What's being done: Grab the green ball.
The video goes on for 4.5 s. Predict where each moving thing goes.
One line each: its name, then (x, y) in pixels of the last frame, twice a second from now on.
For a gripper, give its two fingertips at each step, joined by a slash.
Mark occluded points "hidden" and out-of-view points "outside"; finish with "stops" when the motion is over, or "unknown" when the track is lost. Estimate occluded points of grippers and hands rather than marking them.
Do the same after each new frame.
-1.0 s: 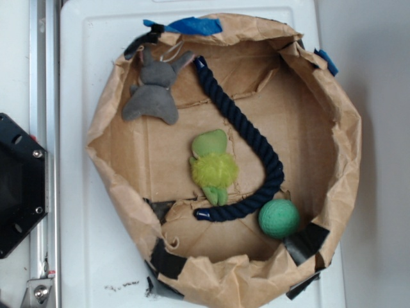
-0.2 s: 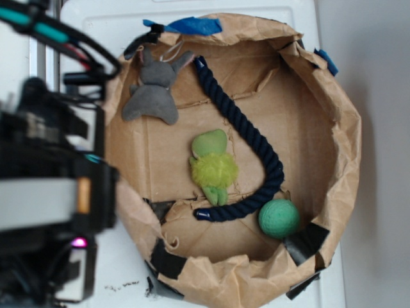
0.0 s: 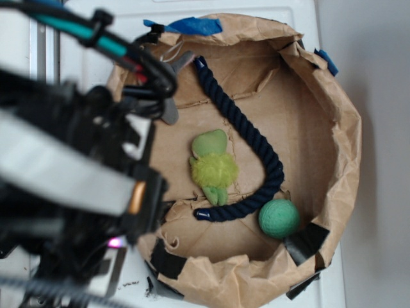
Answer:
robot's right gripper: (144, 148)/(124, 240) (202, 118)/(172, 192) (236, 125)/(215, 188) (252, 154)/(222, 212) (264, 168)/(235, 222) (280, 184)/(251, 236) (293, 189)/(268, 240) (292, 199)/(276, 234) (271, 165)/(261, 201) (226, 126)/(221, 167)

